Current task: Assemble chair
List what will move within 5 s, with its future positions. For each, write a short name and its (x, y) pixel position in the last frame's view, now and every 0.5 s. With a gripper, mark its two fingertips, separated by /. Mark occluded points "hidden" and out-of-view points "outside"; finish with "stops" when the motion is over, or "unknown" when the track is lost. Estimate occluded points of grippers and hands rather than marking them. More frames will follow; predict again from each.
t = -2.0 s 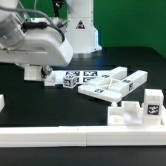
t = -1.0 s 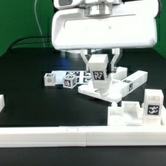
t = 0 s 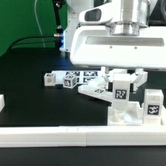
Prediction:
white chair leg: (120, 94) (118, 96) (117, 99) (116, 101) (115, 104) (113, 104) (113, 104) (115, 104) (119, 104) stops
white chair leg: (153, 108) (153, 108) (153, 108) (154, 108) (155, 108) (154, 108) (153, 108) (154, 108) (157, 109) stops
gripper: (114, 91)/(129, 92) (112, 93)/(127, 94) (111, 100)/(126, 101) (110, 101)/(128, 102) (94, 91)/(129, 94) (87, 89)/(123, 92) (98, 95)/(127, 98) (106, 95)/(121, 98) (113, 93)/(120, 98) (113, 91)/(125, 98) (108, 92)/(141, 97)

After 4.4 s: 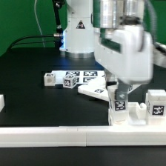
gripper: (113, 93)/(118, 97) (110, 92)/(142, 97) (100, 94)/(135, 94) (110, 93)/(126, 95) (115, 93)/(126, 96) (113, 92)/(120, 97) (105, 94)/(135, 96) (105, 95)/(141, 94) (112, 97)/(133, 95) (113, 98)/(127, 100) (115, 96)/(120, 101)

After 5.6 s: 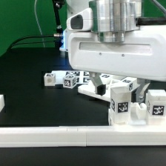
gripper: (105, 95)/(135, 100) (111, 95)/(147, 96) (116, 96)/(138, 97) (117, 94)/(129, 98) (119, 95)/(125, 99) (105, 93)/(136, 99) (102, 97)/(138, 97) (112, 97)/(128, 98) (118, 95)/(127, 99) (118, 94)/(126, 101) (105, 95)/(137, 101)

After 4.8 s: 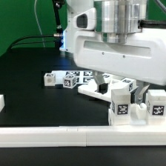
gripper: (106, 94)/(134, 101) (103, 97)/(138, 100) (111, 98)/(130, 99) (118, 96)/(130, 100) (122, 97)/(124, 102) (119, 95)/(127, 104) (111, 96)/(137, 104) (102, 99)/(136, 103) (111, 101)/(124, 104) (118, 99)/(119, 105) (118, 96)/(116, 106)

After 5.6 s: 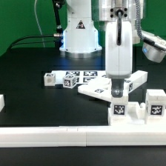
white chair leg: (120, 108) (120, 108) (120, 108) (120, 108) (120, 108) (120, 108) (120, 108) (120, 108) (120, 109) (121, 108) (120, 99)
white chair leg: (156, 108) (156, 108) (156, 108) (156, 108) (156, 108) (156, 108) (156, 108) (156, 108) (157, 109) (157, 109) (156, 102)
white chair seat: (135, 118) (135, 118) (135, 118) (135, 118) (135, 118) (135, 118) (135, 118) (135, 118) (136, 119) (136, 118) (134, 111)
gripper: (117, 83)/(119, 94) (115, 80)/(133, 88) (114, 81)/(142, 87) (108, 79)/(141, 79) (103, 80)/(135, 79) (88, 93)/(119, 93) (90, 111)/(121, 114) (96, 118)/(129, 120) (108, 124)/(127, 124) (110, 124)/(112, 124) (104, 115)/(106, 115)

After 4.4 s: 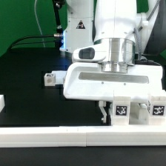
white chair leg: (121, 109) (120, 106) (119, 74) (113, 77) (107, 79) (108, 88) (109, 97) (110, 106) (114, 113) (113, 115) (110, 115)
white chair leg: (157, 109) (156, 108) (156, 75) (149, 77) (143, 79) (143, 89) (143, 98) (142, 108) (147, 114) (146, 116) (142, 117)
white chair seat: (136, 119) (134, 117) (135, 85) (128, 81) (121, 77) (122, 83) (122, 89) (123, 95) (127, 101) (128, 103) (128, 102)
gripper: (110, 124)/(113, 124) (107, 120)/(109, 120) (107, 90)/(108, 90) (103, 72)/(105, 72) (97, 75)/(99, 75) (92, 85)/(93, 85) (94, 82)/(95, 82) (101, 89)/(102, 89) (104, 98)/(105, 98) (104, 100)/(106, 100) (89, 102)/(118, 102)

